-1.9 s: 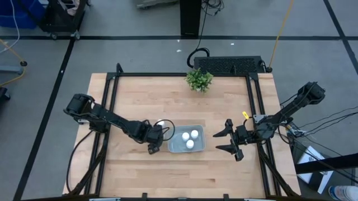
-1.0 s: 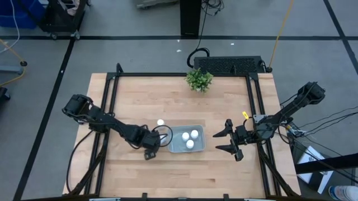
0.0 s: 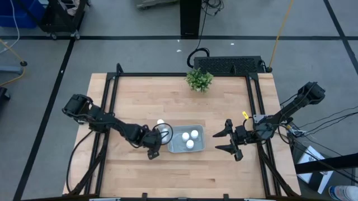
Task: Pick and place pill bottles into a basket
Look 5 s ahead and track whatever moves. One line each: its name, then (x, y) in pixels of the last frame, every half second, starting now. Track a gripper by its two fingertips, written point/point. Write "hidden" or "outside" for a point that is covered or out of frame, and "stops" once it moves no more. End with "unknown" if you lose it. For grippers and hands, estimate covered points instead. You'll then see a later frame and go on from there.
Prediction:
white pill bottle: (164, 134) (165, 133) hidden hidden hidden hidden hidden hidden hidden (173, 144) (174, 144)
robot's left gripper: (153, 139)/(157, 148) (158, 137)/(163, 144) (161, 133)/(167, 139) (162, 133)/(168, 139) (161, 132)/(167, 139) (160, 135)/(165, 141) (161, 137)/(164, 141) (155, 140)/(158, 145) (162, 145)/(164, 150) (171, 147)/(173, 151) (172, 147)/(174, 151)
robot's right gripper: (215, 146)/(213, 136) (215, 146)/(212, 137) (215, 146)/(212, 136) (214, 145)/(212, 136) (215, 145)/(213, 135) (215, 145)/(213, 135) (215, 145)/(213, 135) (216, 145)/(213, 135) (213, 151)/(210, 141) (193, 158)/(193, 150) (179, 154)/(179, 150)

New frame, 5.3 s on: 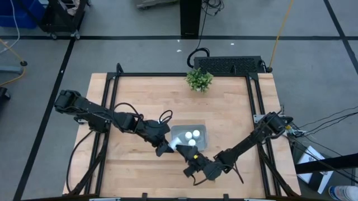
white pill bottle: (175, 143) (174, 144) (174, 145) (178, 144) (182, 148) (184, 156) (182, 156) (181, 155) (179, 152) stops
robot's left gripper: (172, 147)/(174, 151) (172, 148)/(173, 153) (172, 148)/(173, 153) (173, 146)/(173, 154) (173, 141)/(174, 152) (175, 146)/(175, 158) (178, 149)/(176, 160) (178, 148)/(177, 159) (178, 148)/(177, 159) (178, 146)/(177, 157) (178, 148)/(177, 156)
robot's right gripper: (177, 148)/(177, 145) (174, 144)/(173, 141) (174, 145)/(173, 142) (178, 142)/(179, 139) (182, 148)/(184, 143) (184, 164)/(184, 156) (183, 160)/(182, 152) (181, 159)/(181, 151) (180, 156)/(180, 149) stops

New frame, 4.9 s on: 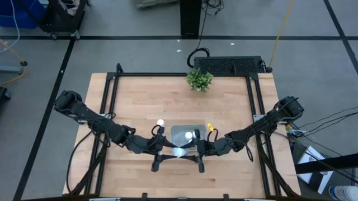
white pill bottle: (179, 152) (180, 152) (178, 152) (178, 141) (177, 131) (176, 130) (177, 134) (178, 136) stops
robot's left gripper: (178, 148)/(177, 157) (178, 148)/(177, 156) (178, 148)/(177, 156) (177, 139)/(177, 145) (176, 124)/(177, 129) (175, 125)/(176, 130) (177, 131)/(178, 136) (178, 132)/(179, 138) (178, 133)/(179, 139) (179, 132)/(180, 139) (170, 118)/(172, 126)
robot's right gripper: (180, 156)/(179, 149) (180, 157)/(179, 148) (181, 161)/(180, 148) (193, 166)/(191, 153) (194, 166)/(193, 153) (194, 165)/(193, 151) (193, 163)/(193, 150) stops

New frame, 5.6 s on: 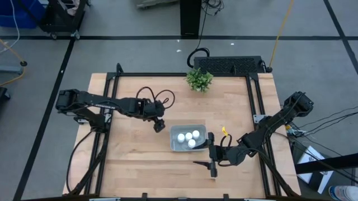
white pill bottle: hidden (161, 124) (161, 124) hidden hidden hidden hidden (172, 137) (176, 140) (176, 143) hidden
robot's left gripper: (158, 112)/(164, 121) (160, 116)/(165, 124) (159, 118)/(164, 125) (159, 119)/(162, 126) (159, 121)/(162, 126) (160, 123)/(162, 128) (165, 123)/(167, 130) (173, 132)/(174, 138) (176, 135)/(177, 141) (176, 138)/(177, 144) (178, 140)/(179, 146)

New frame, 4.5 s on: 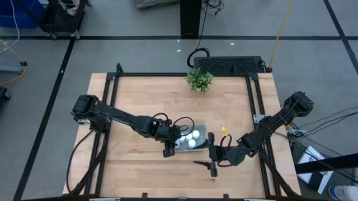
robot's left gripper: (176, 138)/(177, 144) (178, 140)/(179, 146) (179, 140)/(179, 148) (179, 137)/(179, 146) (173, 143)/(171, 154) (160, 151)/(157, 161) (154, 138)/(153, 148) (151, 133)/(150, 142) (148, 129)/(146, 138) (142, 125)/(140, 135) (139, 123)/(138, 133)
robot's right gripper: (193, 161)/(193, 149) (193, 161)/(193, 149) (193, 161)/(193, 149) (193, 161)/(193, 149) (196, 164)/(195, 152) (203, 159)/(201, 148) (211, 149)/(208, 138) (216, 141)/(214, 131) (220, 135)/(217, 125) (224, 132)/(222, 122) (226, 131)/(224, 121)

